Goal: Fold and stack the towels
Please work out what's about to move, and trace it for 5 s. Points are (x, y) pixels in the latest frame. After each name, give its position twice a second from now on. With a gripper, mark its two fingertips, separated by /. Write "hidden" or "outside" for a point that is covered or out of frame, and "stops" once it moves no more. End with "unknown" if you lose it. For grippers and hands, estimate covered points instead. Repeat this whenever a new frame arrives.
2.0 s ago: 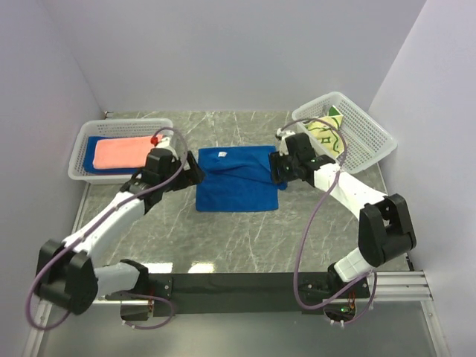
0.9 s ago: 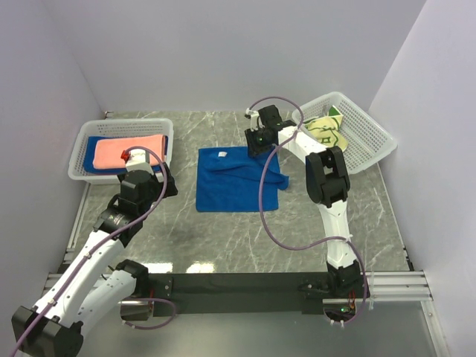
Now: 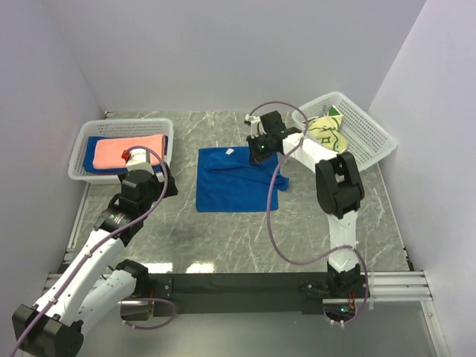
robot's left gripper: (146, 184)/(173, 179) (150, 187)/(176, 181) (176, 198)/(197, 189) (203, 196)/(216, 191) (209, 200)/(221, 197) (210, 203)/(218, 201) (215, 199)/(221, 198) (215, 198)/(216, 198) (215, 198)/(216, 198) (214, 198)/(215, 198) (204, 174)/(204, 174)
robot's right gripper: (249, 162)/(249, 162) (232, 203)/(232, 203) (259, 189)/(269, 185) (285, 194)/(294, 197) (283, 189)/(292, 192) (283, 192)/(291, 195) (282, 193)/(290, 196) (281, 201)/(289, 205) (279, 201)/(284, 204) (282, 205)/(282, 205) (281, 171)/(281, 171)

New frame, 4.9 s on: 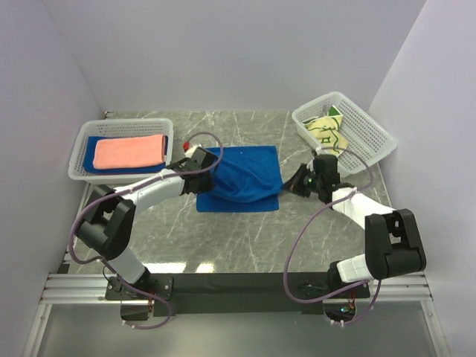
blue towel with white tag: (239, 178) (237, 169) (236, 158) (236, 149) (237, 161) (237, 171) (237, 175) (237, 177) (237, 179) (237, 180) (237, 183)
robot's left gripper: (208, 188)/(209, 188) (193, 125)/(193, 125) (189, 101)/(190, 101) (191, 86)/(192, 86) (194, 108)/(194, 108) (193, 134)/(193, 134) (194, 157)/(194, 157) (194, 169)/(194, 169) (195, 183)/(195, 183) (195, 204)/(195, 204) (197, 211)/(197, 210)
robot's right gripper: (282, 187)/(282, 187) (275, 127)/(275, 127) (270, 103)/(270, 103) (276, 84)/(276, 84) (272, 109)/(272, 109) (274, 135)/(274, 135) (276, 164)/(276, 164) (279, 171)/(279, 171) (278, 184)/(278, 184) (280, 204)/(280, 204) (280, 206)/(280, 206)

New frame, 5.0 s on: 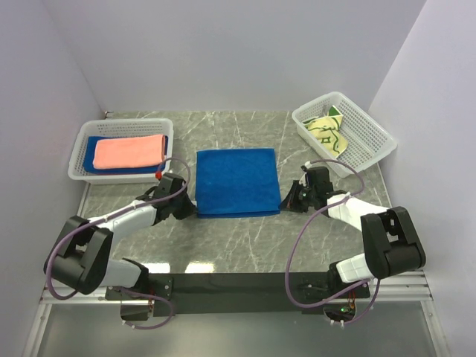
blue towel with white tag: (237, 183) (238, 185) (239, 188) (239, 189) (239, 190) (239, 190) (239, 195) (239, 196) (239, 196) (237, 201) (237, 202)
robot's left gripper: (197, 211)/(197, 210) (196, 203)/(197, 203) (198, 212)/(198, 211) (198, 219)/(198, 219) (197, 219)/(197, 219) (196, 212)/(196, 212) (198, 226)/(198, 225) (183, 225)/(199, 215) (206, 224)/(207, 223) (192, 235)/(203, 230) (187, 167)/(210, 166)
robot's right gripper: (280, 206)/(280, 206) (281, 200)/(281, 200) (282, 205)/(282, 205) (282, 215)/(282, 215) (283, 215)/(283, 215) (283, 210)/(283, 210) (283, 221)/(284, 221) (279, 207)/(286, 209) (272, 218)/(274, 218) (280, 224)/(282, 224) (273, 163)/(279, 161)

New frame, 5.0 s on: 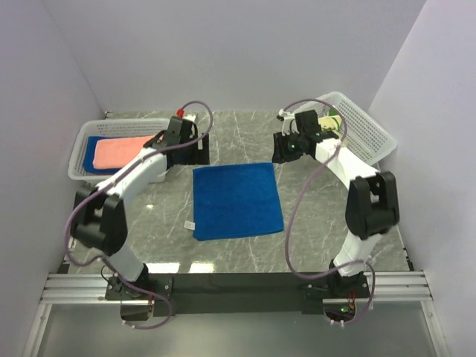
robot's left gripper: (187, 161)/(209, 161) (201, 162)/(202, 162) (200, 171)/(200, 171) (194, 167)/(205, 168) (177, 156)/(202, 159) (175, 160)/(200, 163) (176, 160)/(201, 164) (177, 160)/(201, 165) (187, 160)/(200, 164) (191, 167)/(199, 169) (192, 168)/(199, 169)
robot's right gripper: (273, 161)/(279, 159) (267, 159)/(268, 159) (267, 167)/(267, 167) (272, 162)/(276, 160) (271, 154)/(276, 150) (265, 164)/(270, 160) (265, 164)/(268, 161) stops

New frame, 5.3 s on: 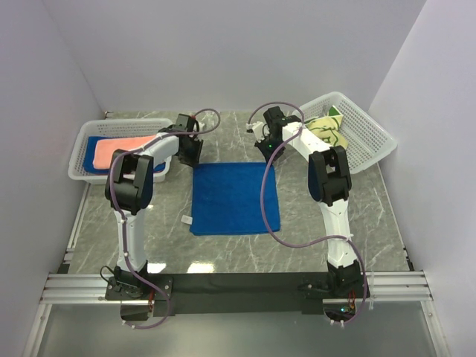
robot's left gripper: (193, 166)/(198, 167) (195, 166)/(195, 166) (193, 158)/(193, 158) (193, 167)/(193, 167) (192, 182)/(192, 182) (192, 205)/(192, 205) (191, 209)/(191, 209) (192, 216)/(192, 216) (184, 216)/(199, 212) (206, 204)/(217, 201) (203, 226)/(206, 225)
robot's right gripper: (269, 165)/(269, 165) (270, 164)/(270, 164) (273, 153)/(273, 153) (276, 161)/(276, 161) (279, 184)/(279, 184) (280, 193)/(280, 193) (280, 201)/(280, 201) (279, 205)/(279, 205) (273, 215)/(279, 213) (262, 204)/(269, 204) (270, 215)/(274, 217)

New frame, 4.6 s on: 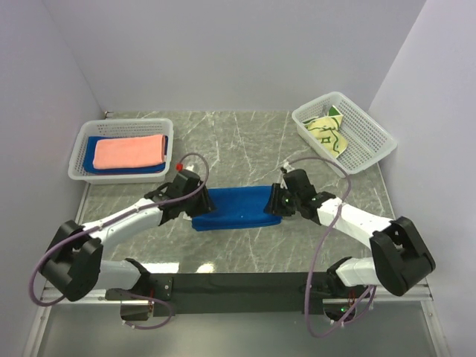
blue towel with white tag: (237, 208) (236, 208) (232, 209) (232, 209) (232, 209) (231, 210) (236, 208) (230, 208) (227, 209) (225, 207) (222, 203)
robot's left gripper: (208, 211)/(215, 209) (202, 225)/(206, 223) (185, 199)/(206, 188) (140, 201)/(162, 187) (140, 200)/(161, 187) (142, 200)/(164, 187) (158, 206)/(176, 192) (180, 215)/(196, 199) (192, 217)/(203, 203) (196, 212)/(197, 211) (190, 173)/(191, 173)
robot's right gripper: (264, 210)/(270, 211) (272, 213)/(276, 215) (259, 197)/(272, 197) (198, 231)/(209, 220) (189, 234)/(195, 224) (193, 224)/(193, 224) (204, 222)/(204, 222) (197, 218)/(197, 218) (195, 218)/(195, 218) (198, 222)/(198, 222) (206, 227)/(221, 213)

